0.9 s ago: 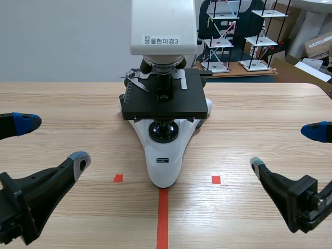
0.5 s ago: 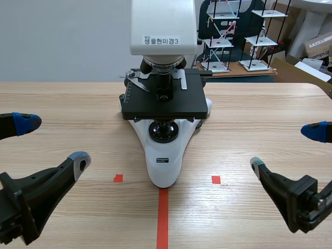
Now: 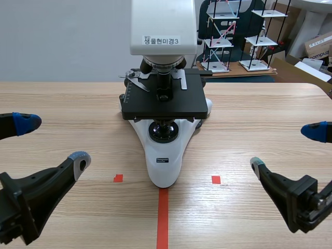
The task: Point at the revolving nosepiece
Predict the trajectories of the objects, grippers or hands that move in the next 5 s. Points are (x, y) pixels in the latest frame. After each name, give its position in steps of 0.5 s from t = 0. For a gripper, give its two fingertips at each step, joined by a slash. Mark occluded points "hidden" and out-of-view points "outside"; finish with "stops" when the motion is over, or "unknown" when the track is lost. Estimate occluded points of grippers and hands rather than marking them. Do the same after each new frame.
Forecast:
robot's right gripper: (264, 159)/(312, 129) (264, 159)/(312, 129) (264, 158)/(312, 129) (264, 158)/(312, 129) (264, 158)/(312, 129) (264, 158)/(312, 129) (264, 158)/(312, 129) (264, 158)/(312, 129) (264, 158)/(312, 129) (286, 127)/(293, 122) (273, 49)/(273, 48)

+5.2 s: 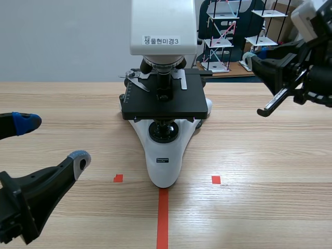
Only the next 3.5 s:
robot's right gripper: (255, 54)/(256, 54) (229, 51)/(229, 51) (223, 51)/(223, 51) stops

